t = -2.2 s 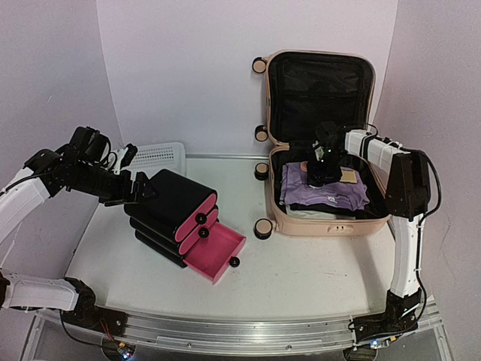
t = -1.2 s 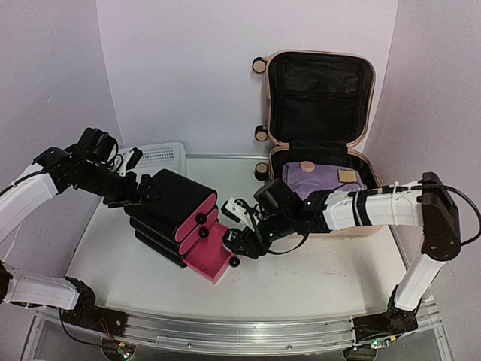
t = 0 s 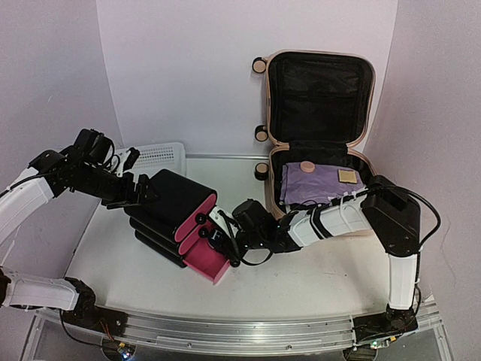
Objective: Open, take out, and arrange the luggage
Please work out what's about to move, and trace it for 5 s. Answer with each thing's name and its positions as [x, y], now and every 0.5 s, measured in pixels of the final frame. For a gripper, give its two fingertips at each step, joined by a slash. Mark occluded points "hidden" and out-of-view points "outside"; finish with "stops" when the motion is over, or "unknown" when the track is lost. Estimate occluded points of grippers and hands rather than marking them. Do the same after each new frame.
pink drawer with black knob: [213, 251] [213, 251] [212, 251] [211, 251] [200, 244] [184, 234] stops
pink drawer with black knob: [181, 220] [181, 220] [181, 220] [181, 220] [181, 220] [181, 220] [181, 220] [181, 220] [182, 221] [183, 222] [198, 231]
robot's left gripper: [135, 201]/[159, 198] [135, 201]/[159, 198] [134, 199]/[159, 196] [134, 192]/[159, 190] stops
robot's right gripper: [216, 249]/[228, 235] [216, 249]/[230, 231] [229, 241]/[248, 226] [248, 262]/[262, 256] [222, 247]/[241, 242] [207, 237]/[233, 233] [213, 252]/[237, 244] [203, 251]/[220, 233] [197, 239]/[207, 227] [199, 237]/[204, 230] [223, 251]/[228, 244]

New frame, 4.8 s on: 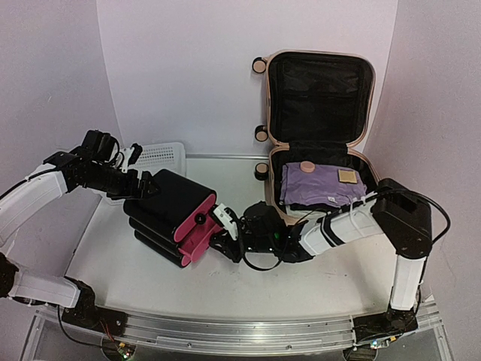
tan square compact: [347, 176] [347, 176] [347, 176] [347, 176] [347, 176] [347, 176] [347, 176] [341, 172] [305, 179] [260, 202] [216, 225]
pink drawer with black knob: [192, 227] [208, 238] stops
robot's right gripper: [210, 244]/[216, 237] [228, 256]/[233, 249] [231, 259]/[246, 241] [257, 228]/[280, 204] [334, 167]/[360, 170] [335, 180]/[358, 181] [339, 180]/[357, 180] [333, 176]/[350, 178] [276, 186]/[285, 192] [238, 221]/[246, 223] [218, 234]/[226, 230]

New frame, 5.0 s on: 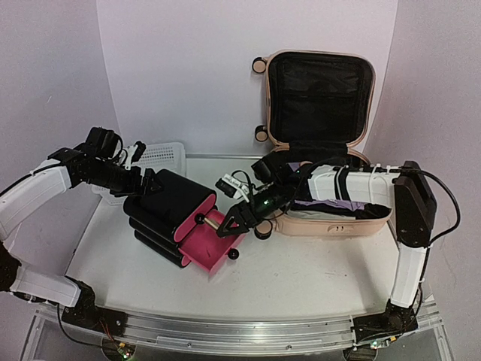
tan square compact: [215, 225] [210, 242] [210, 250] [214, 253] [215, 252] [213, 250] hidden hidden hidden hidden hidden
pink drawer with black knob: [211, 239] [211, 239] [213, 241] [214, 243] [214, 242] [207, 237] [184, 222] [180, 220] stops
robot's right gripper: [218, 234]/[226, 230] [214, 250]/[222, 240] [214, 260]/[224, 239] [225, 245]/[243, 221] [244, 264]/[258, 250] [225, 259]/[234, 252] [196, 237]/[215, 226] [196, 234]/[219, 223] [200, 236]/[219, 220] [194, 225]/[213, 210] [197, 239]/[220, 225]

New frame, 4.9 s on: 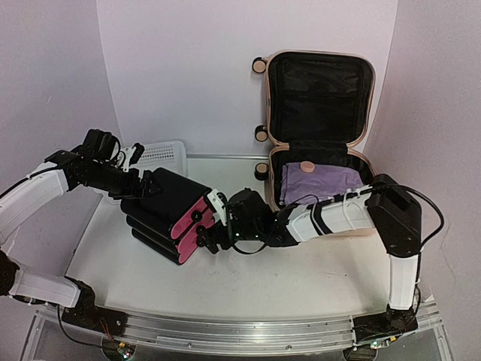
pink drawer with black knob: [174, 204] [173, 203] [173, 203] [173, 203] [173, 203] [179, 206] [195, 217] [206, 224] stops
robot's right gripper: [199, 238]/[220, 223] [194, 235]/[218, 224] [200, 240]/[224, 228] [195, 227]/[214, 215] [189, 218]/[201, 211] [191, 219]/[198, 215] [222, 235]/[229, 230] [227, 242]/[240, 232] [244, 219]/[271, 201] [293, 172]/[321, 170] [294, 167]/[319, 167]

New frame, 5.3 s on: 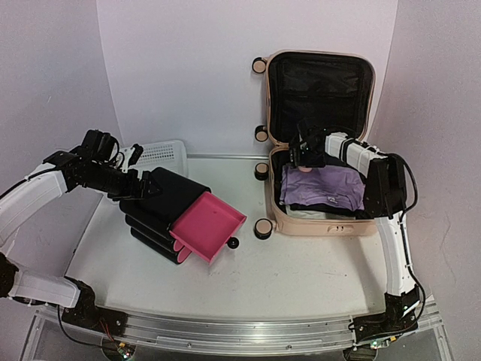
pink round compact: [305, 166] [305, 166] [290, 178] [258, 203] hidden hidden hidden [225, 223] [226, 223] [227, 223] [239, 216]
black drawer cabinet: [167, 212] [167, 212] [167, 212] [167, 212] [167, 212] [167, 212] [163, 215] [158, 218] stops
pink drawer with black knob: [180, 231] [180, 231] [180, 231] [180, 231] [180, 231] [180, 231] [174, 234] [167, 238] stops
pink drawer with black knob: [177, 217] [177, 217] [177, 217] [177, 217] [177, 217] [177, 217] [170, 221] [163, 225] stops
pink drawer with black knob: [207, 226] [207, 226] [207, 226] [207, 226] [207, 226] [207, 226] [198, 233] [187, 243] [183, 247] stops
robot's left gripper: [139, 194]/[162, 192] [139, 194]/[161, 192] [139, 194]/[161, 192] [139, 194]/[162, 192] [139, 194]/[162, 192] [136, 197]/[159, 195] [125, 203]/[150, 202] stops
robot's right gripper: [294, 165]/[314, 164] [298, 167]/[313, 166] [297, 162]/[310, 163] [250, 170]/[259, 169] [254, 189]/[270, 184] [229, 189]/[247, 186] [201, 207]/[218, 205] [217, 213]/[241, 205] [217, 223]/[237, 215] [221, 228]/[239, 218] [236, 223]/[246, 218]

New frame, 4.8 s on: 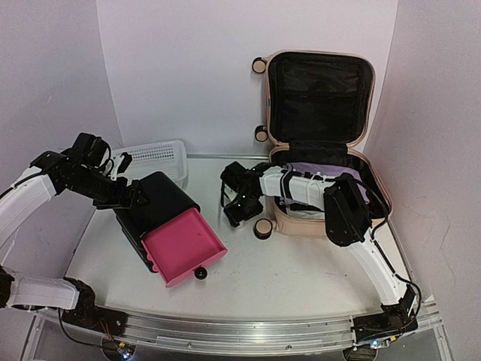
pink round compact: [238, 220] [241, 211] [233, 191] [186, 239] [188, 244] [193, 257] [193, 257] [193, 255] [185, 242] [175, 229] hidden
pink drawer with black knob: [183, 247] [183, 247] [183, 247] [183, 247] [183, 247] [183, 247] [183, 247] [183, 246] [174, 235] [162, 220] [156, 212]
robot's right gripper: [233, 225]/[247, 217] [238, 222]/[242, 220] [221, 191]/[225, 191] [173, 240]/[177, 239] [173, 243]/[181, 240] [179, 232]/[195, 223] [226, 260]/[244, 244] [201, 277]/[220, 262] [189, 265]/[209, 251] [168, 245]/[188, 231] [158, 242]/[184, 227]

